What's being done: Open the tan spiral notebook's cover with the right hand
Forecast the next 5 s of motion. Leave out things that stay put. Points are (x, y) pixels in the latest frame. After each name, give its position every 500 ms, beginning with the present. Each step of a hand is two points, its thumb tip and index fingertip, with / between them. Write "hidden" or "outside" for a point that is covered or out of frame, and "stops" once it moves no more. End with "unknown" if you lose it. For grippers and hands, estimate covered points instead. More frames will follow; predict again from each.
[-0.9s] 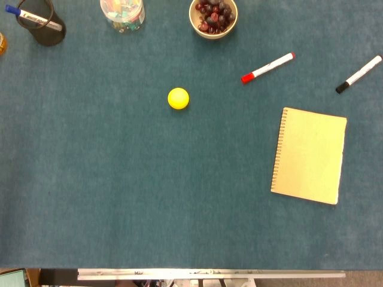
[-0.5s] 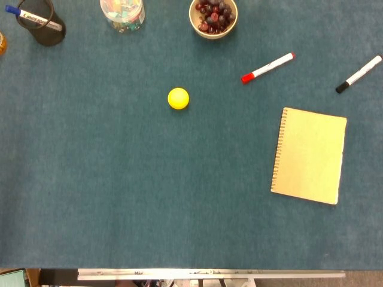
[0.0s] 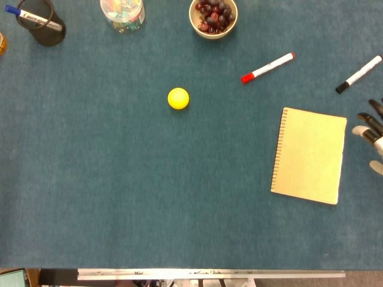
tan spiral notebook: (309, 155) (309, 155) (309, 155) (305, 153) (295, 151) (285, 146) (279, 145) (285, 147) (327, 156) (324, 154) (308, 150)
right robot hand: (371, 163)/(353, 130) (348, 163)/(329, 136) (341, 162)/(322, 137) (336, 157)/(318, 134) (326, 153)/(313, 136) (317, 145)/(306, 131) (308, 140)/(298, 128) (314, 142)/(305, 131) (335, 142)/(329, 130) (301, 130)/(292, 123) (264, 128)/(254, 123)

